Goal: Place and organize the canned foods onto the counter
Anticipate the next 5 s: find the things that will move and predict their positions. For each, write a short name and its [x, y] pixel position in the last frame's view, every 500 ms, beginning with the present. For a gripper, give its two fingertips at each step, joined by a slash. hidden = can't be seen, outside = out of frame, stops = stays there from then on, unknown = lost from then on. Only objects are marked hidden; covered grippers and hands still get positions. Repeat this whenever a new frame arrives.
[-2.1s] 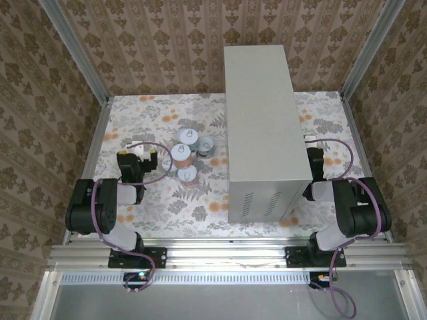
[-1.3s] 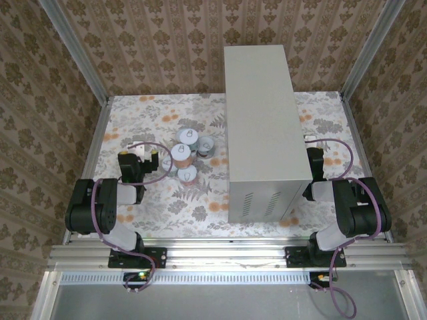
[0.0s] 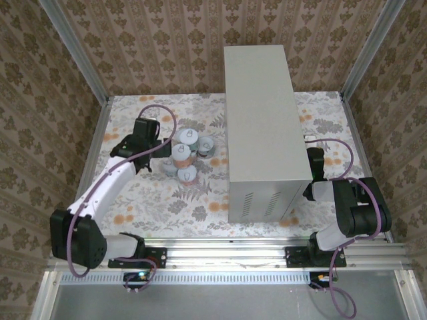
orange-labeled can: [181, 156] [181, 156] [181, 156] hidden hidden hidden hidden hidden hidden [205, 153] [212, 160]
robot's left gripper: [139, 144]/[164, 144] [158, 154]/[182, 157] [161, 151]/[186, 155] [166, 152]/[190, 156] [169, 153]/[192, 157] [171, 153]/[192, 157] [173, 153]/[190, 157] [165, 148]/[183, 154] [177, 135]/[193, 147] [202, 145]/[214, 163] [209, 151]/[219, 171]
robot's right gripper: [286, 146]/[309, 147] [311, 119]/[337, 128] [317, 120]/[348, 127] [298, 146]/[324, 131] [278, 161]/[296, 143] [241, 164]/[260, 143] [234, 165]/[253, 142] [231, 165]/[250, 140] [235, 168]/[256, 141] [228, 178]/[244, 147] [209, 180]/[224, 148]

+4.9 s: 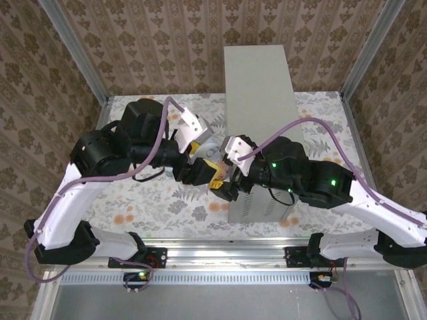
orange-labeled can: [211, 160] [213, 160] [222, 155] [240, 151] [259, 150] [260, 149] [264, 150] [265, 140] [265, 97] [268, 62] [268, 60]
robot's left gripper: [209, 151]/[218, 170] [210, 150]/[219, 170] [208, 141]/[222, 169] [179, 140]/[195, 171] [176, 144]/[194, 172] [185, 140]/[202, 169] [194, 142]/[210, 170] [200, 147]/[215, 173] [194, 149]/[210, 175] stops
robot's right gripper: [210, 180]/[225, 148] [205, 176]/[218, 151] [209, 171]/[221, 150] [234, 165]/[250, 148] [249, 161]/[268, 146] [248, 161]/[268, 145] [250, 162]/[273, 145] [255, 154]/[275, 140] [255, 104]/[275, 97] [254, 69]/[273, 65] [252, 71]/[275, 66]

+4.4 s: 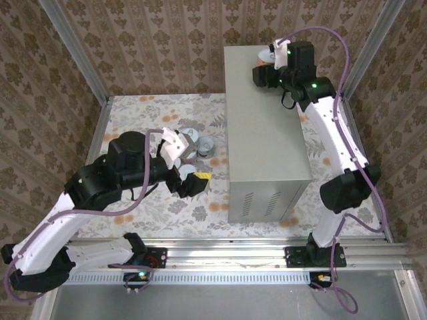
robot's left gripper: [193, 149]/[210, 175] [194, 149]/[211, 175] [192, 151]/[209, 177] [190, 153]/[207, 177] [189, 152]/[207, 177] [189, 152]/[207, 177] [173, 142]/[197, 160] [163, 142]/[190, 150] [169, 147]/[193, 150] [177, 144]/[199, 148] [181, 139]/[201, 142]
robot's right gripper: [256, 71]/[275, 67] [252, 71]/[275, 66] [255, 70]/[276, 66] [262, 62]/[281, 59] [260, 61]/[281, 58] [262, 54]/[289, 51] [268, 73]/[297, 67] [222, 146]/[246, 125] [223, 171]/[246, 147] [230, 176]/[252, 153] [233, 176]/[255, 152]

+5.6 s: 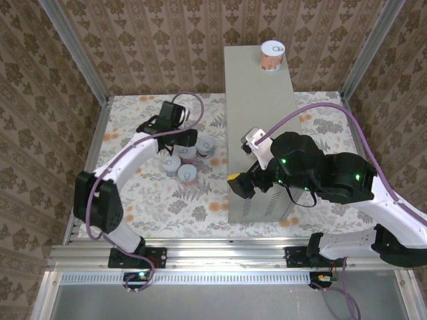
teal-labeled can: hidden hidden [205, 128] [225, 131] [247, 137] [250, 138] [248, 136] [246, 131] [239, 111] [241, 91] [245, 71]
robot's left gripper: [175, 133]/[191, 136] [165, 125]/[183, 131] [186, 124]/[203, 138] [220, 123]/[234, 141] [242, 132]/[254, 152] [243, 128]/[257, 152] [239, 131]/[255, 158] [234, 125]/[248, 143] [225, 105]/[240, 119] [232, 81]/[246, 93] [235, 64]/[250, 74]
robot's right gripper: [230, 177]/[252, 152] [228, 178]/[249, 153] [232, 173]/[255, 148] [263, 170]/[290, 148] [273, 175]/[300, 153] [272, 175]/[299, 154] [270, 174]/[297, 153] [270, 175]/[297, 154] [271, 175]/[298, 154] [273, 175]/[300, 154] [275, 175]/[302, 155]

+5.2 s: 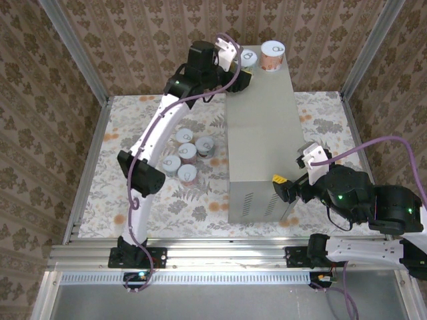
pink-labeled can: [187, 175] [187, 175] [187, 175] [187, 175] [187, 175] [187, 175] [187, 175] [187, 175] [191, 173] [195, 171] [196, 171]
robot's left gripper: [234, 66]/[249, 75] [233, 62]/[249, 71] [234, 60]/[249, 69] [231, 59]/[251, 71] [208, 68]/[230, 80] [169, 105]/[192, 112] [152, 155]/[176, 158] [145, 181]/[168, 181] [147, 181]/[170, 181] [158, 169]/[179, 169] [162, 161]/[181, 163]
robot's right gripper: [275, 175]/[302, 155] [276, 176]/[303, 156] [277, 177]/[304, 157] [277, 177]/[304, 157] [272, 175]/[299, 155] [241, 176]/[264, 150] [207, 194]/[224, 165] [204, 197]/[221, 166] [210, 197]/[227, 167] [216, 196]/[234, 166] [219, 195]/[237, 165]

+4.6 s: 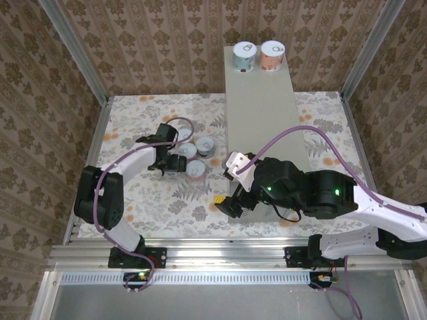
pale blue can with brown picture: [171, 166] [173, 165] [173, 165] [169, 151] [172, 138] [199, 135] [224, 137] [236, 140] [237, 142] [234, 145] [231, 148]
robot's left gripper: [159, 166]/[180, 167] [162, 161]/[182, 162] [163, 161]/[180, 162] [153, 149]/[171, 152] [158, 133]/[175, 138] [188, 126]/[203, 138] [217, 126]/[231, 141] [225, 127]/[239, 142] [232, 134]/[245, 150] [228, 140]/[239, 158] [227, 139]/[237, 158]
robot's right gripper: [216, 196]/[234, 166] [219, 195]/[237, 165] [221, 194]/[240, 164] [223, 193]/[242, 163] [235, 188]/[255, 159] [272, 179]/[296, 153] [284, 179]/[310, 155] [278, 181]/[303, 155] [240, 178]/[262, 146] [226, 169]/[249, 138] [224, 162]/[243, 139]

